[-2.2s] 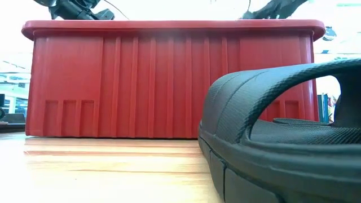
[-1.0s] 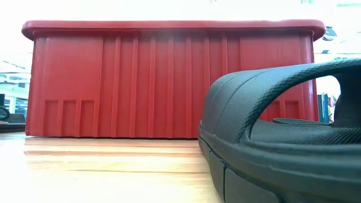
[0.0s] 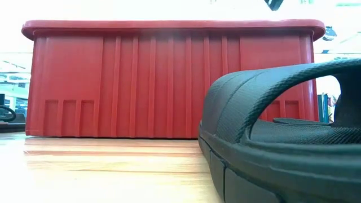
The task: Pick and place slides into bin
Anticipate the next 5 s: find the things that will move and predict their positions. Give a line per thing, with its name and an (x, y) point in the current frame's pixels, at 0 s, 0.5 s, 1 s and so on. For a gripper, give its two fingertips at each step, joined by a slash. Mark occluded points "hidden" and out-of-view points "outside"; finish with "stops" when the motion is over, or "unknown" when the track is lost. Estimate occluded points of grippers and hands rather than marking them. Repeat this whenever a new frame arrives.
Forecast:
black slide sandal: hidden hidden hidden hidden hidden hidden hidden hidden (356, 2) hidden (224, 1)
right gripper: (272, 10)/(276, 10) (324, 3)/(327, 3) (358, 8)/(360, 9) outside outside outside outside outside outside outside outside

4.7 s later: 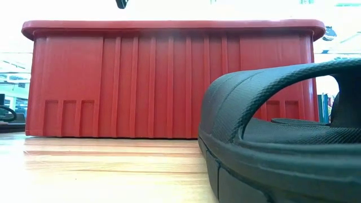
left gripper: (120, 8)/(124, 8) (118, 7)/(122, 7) (113, 14)/(117, 14) (113, 19)/(116, 19) (113, 19)/(117, 20) (113, 20)/(117, 20) (113, 21)/(117, 21) stops
right gripper: outside outside (233, 46)/(243, 48) (230, 58)/(242, 59) (225, 65)/(241, 66) (220, 72)/(240, 74) (220, 68)/(242, 70) (229, 47)/(247, 51) (237, 25)/(252, 31) outside (326, 15)/(351, 20)

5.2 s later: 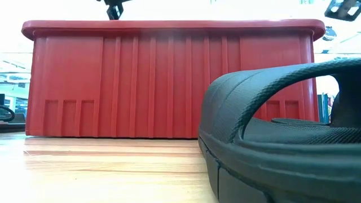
black slide sandal: (301, 139) (301, 139) (301, 139) (296, 140) (288, 141) (286, 141) stops
black slide sandal: hidden hidden hidden hidden hidden hidden (355, 7) (314, 2) hidden hidden hidden
left gripper: (112, 21)/(116, 21) (111, 22)/(115, 22) (111, 22)/(115, 22) (111, 23)/(115, 23) (111, 23)/(115, 23) (111, 23)/(115, 23) (111, 23)/(115, 23) (112, 23)/(115, 23) (112, 25)/(116, 25) (112, 28)/(117, 28) (120, 38)/(126, 38)
right gripper: (326, 15)/(351, 20) outside outside outside outside outside outside outside outside (203, 42)/(213, 44) (200, 59)/(210, 61)

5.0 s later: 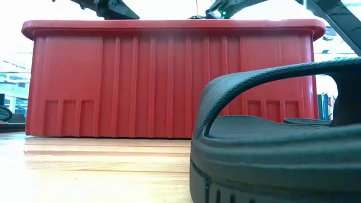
left gripper: (120, 38)/(126, 38) (120, 42)/(127, 42) (120, 43)/(127, 43) (120, 43)/(127, 43) (120, 43)/(127, 43) (120, 43)/(127, 43) (120, 43)/(127, 43) (120, 36)/(127, 36) (129, 23)/(134, 24) outside outside
right gripper: (200, 59)/(210, 61) (200, 64)/(210, 66) (207, 72)/(217, 73) (218, 80)/(229, 81) (214, 82)/(240, 83) (206, 73)/(231, 74) (200, 44)/(227, 46) outside outside outside outside

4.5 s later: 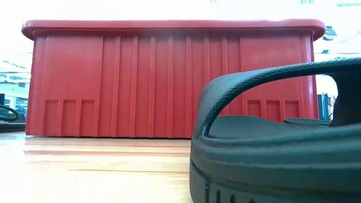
black slide sandal: (336, 123) (336, 123) (336, 123) (336, 123) (336, 123) (336, 123) (336, 123) (336, 123) (336, 123) (336, 122) (349, 77)
right gripper: outside outside (210, 13)/(216, 15) (221, 13)/(228, 15) (182, 47)/(255, 29) outside outside outside (324, 83)/(358, 99) (334, 102)/(351, 106) (351, 59)/(360, 62)

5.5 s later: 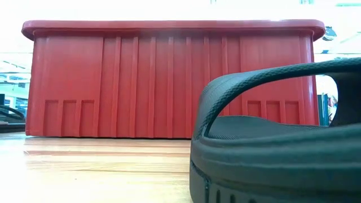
black slide sandal: hidden (195, 0) (189, 4) (180, 11) (175, 14) (174, 11) (174, 8) (172, 7) (172, 7) (174, 8) (175, 8)
right gripper: outside (209, 9)/(216, 6) (205, 13)/(214, 11) (198, 20)/(210, 21) (194, 23)/(206, 26) (192, 22)/(203, 24) (191, 20)/(199, 22) (191, 20)/(199, 21) (191, 20)/(199, 21) (191, 15)/(200, 17) (191, 8)/(200, 11)

